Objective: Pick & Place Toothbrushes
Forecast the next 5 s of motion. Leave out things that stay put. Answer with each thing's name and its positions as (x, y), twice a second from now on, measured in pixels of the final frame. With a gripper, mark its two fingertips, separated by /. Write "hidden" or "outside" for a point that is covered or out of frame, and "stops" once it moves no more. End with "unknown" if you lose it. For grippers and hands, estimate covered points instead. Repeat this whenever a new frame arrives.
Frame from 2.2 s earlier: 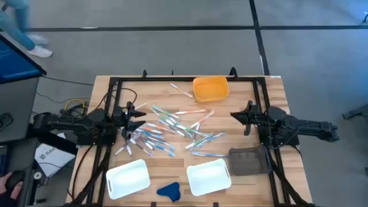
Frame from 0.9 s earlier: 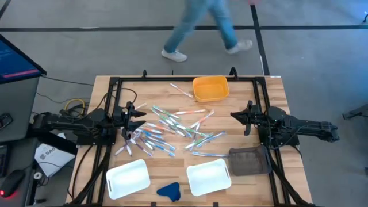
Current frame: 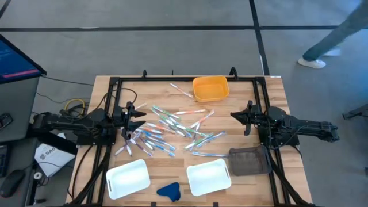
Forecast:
robot's left gripper: (147, 115)/(146, 122) (147, 114)/(146, 121) (122, 101)/(119, 108) (112, 96)/(108, 104) (130, 95)/(126, 103) (138, 96)/(135, 104) (137, 99)/(133, 107) (137, 99)/(133, 107) (138, 98)/(134, 106) (139, 98)/(136, 106) (153, 101)/(151, 109)
robot's right gripper: (231, 114)/(231, 114) (231, 114)/(231, 114) (231, 114)/(231, 114) (231, 114)/(231, 114) (231, 114)/(231, 114) (231, 115)/(231, 115) (231, 115)/(231, 115) (234, 108)/(234, 108) (244, 95)/(244, 95) (245, 95)/(245, 95) (245, 98)/(245, 98)

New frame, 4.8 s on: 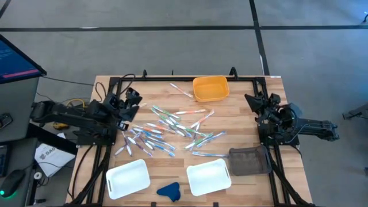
robot's left gripper: (143, 98)/(141, 107) (162, 103)/(160, 111) (164, 104)/(163, 113) (167, 101)/(166, 109) (170, 103)/(170, 111) (172, 103)/(172, 111) (180, 106)/(180, 113) stops
robot's right gripper: (245, 95)/(245, 95) (243, 100)/(243, 100) (230, 105)/(230, 105) (217, 111)/(217, 111) (213, 109)/(213, 109) (209, 112)/(209, 112) (207, 114)/(207, 114) (205, 120)/(205, 120) (202, 120)/(202, 120) (203, 120)/(204, 117) (203, 120)/(204, 116)

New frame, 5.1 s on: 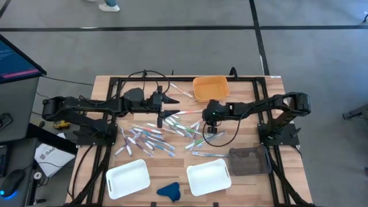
orange and white toothbrush: (202, 120) (202, 120) (202, 120) (202, 120) (202, 120) (202, 120) (202, 120) (204, 119) (207, 116) (209, 113) (213, 120)
robot's right gripper: (203, 120)/(203, 116) (201, 120)/(202, 116) (202, 116)/(203, 113) (202, 117)/(203, 114) (201, 118)/(202, 115) (199, 123)/(200, 119) (200, 124)/(201, 120) (201, 122)/(202, 122) (204, 117)/(204, 116) (207, 114)/(208, 113) (209, 120)/(210, 119)

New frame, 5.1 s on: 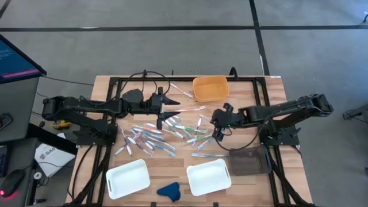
orange and white toothbrush: (214, 122) (223, 136) (239, 150) (248, 157) (248, 159) (246, 157) (247, 160) (247, 161) stops
robot's left gripper: (181, 105)/(181, 113) (181, 108)/(181, 116) (181, 110)/(181, 118) (181, 112)/(181, 120) stops
robot's right gripper: (211, 123)/(211, 123) (223, 138)/(224, 138) (242, 150)/(242, 149) (251, 160)/(251, 160) (250, 162)/(251, 162) (251, 160)/(251, 160) (251, 162)/(251, 160) (249, 163)/(250, 160) (246, 161)/(248, 156) (229, 155)/(229, 150) (208, 127)/(210, 123)

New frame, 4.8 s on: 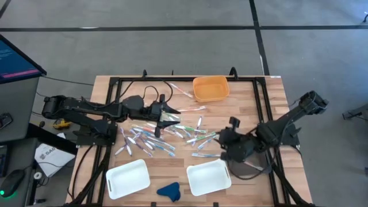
robot's left gripper: (181, 114)/(180, 122) (180, 114)/(179, 122) (187, 124)/(187, 131) stops
robot's right gripper: (213, 137)/(215, 133) (202, 134)/(202, 128) (210, 126)/(210, 121) stops

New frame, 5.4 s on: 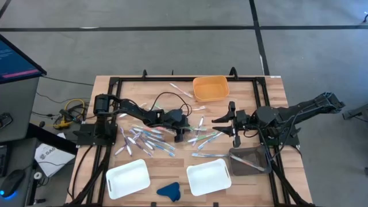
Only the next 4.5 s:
green and white toothbrush: (191, 128) (191, 128) (192, 127) (198, 117) (205, 90) (206, 81) (207, 76) (215, 84) (198, 92) (175, 122)
robot's left gripper: (189, 127)/(189, 130) (190, 128)/(190, 129) (191, 127)/(191, 128) (199, 118)/(199, 119) (202, 87)/(202, 87) (203, 78)/(203, 78) (203, 79)/(204, 80) (211, 87)/(211, 88) (196, 92)/(196, 92) (174, 135)/(174, 136)
robot's right gripper: (213, 127)/(212, 122) (212, 127)/(212, 122) (212, 127)/(212, 122) (213, 128)/(212, 122) (218, 132)/(217, 127) (219, 130)/(218, 125) (219, 130)/(218, 125) (219, 133)/(218, 127) (227, 142)/(225, 137) (216, 142)/(215, 136)

